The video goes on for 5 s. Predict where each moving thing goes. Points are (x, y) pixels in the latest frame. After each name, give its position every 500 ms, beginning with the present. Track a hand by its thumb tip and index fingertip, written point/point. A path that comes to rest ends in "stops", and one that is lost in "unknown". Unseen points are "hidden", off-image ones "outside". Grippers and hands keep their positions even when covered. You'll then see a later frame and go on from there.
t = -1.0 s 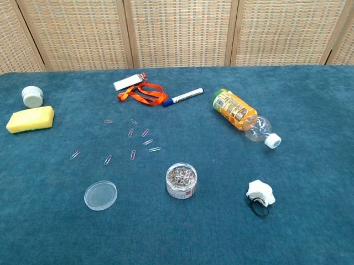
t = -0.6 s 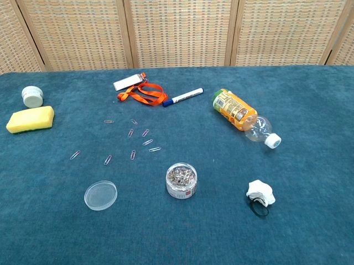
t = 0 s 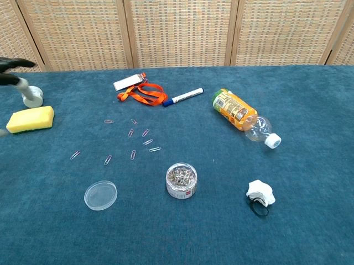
pink and white paper clip: (108, 160) (108, 160) (108, 160) (108, 160) (108, 160) (106, 162) (105, 162) (101, 155) (132, 129) (172, 160) (178, 171)
five-fingered robot hand: (7, 132)/(32, 98) (76, 133)/(97, 121) (92, 156)/(112, 148) (97, 162)/(116, 154) (102, 161)/(116, 155) (104, 162)/(108, 159) (103, 163)/(107, 159) (98, 155)/(101, 152) (128, 129)/(131, 126) (168, 159)/(170, 156) (166, 169)/(197, 136)

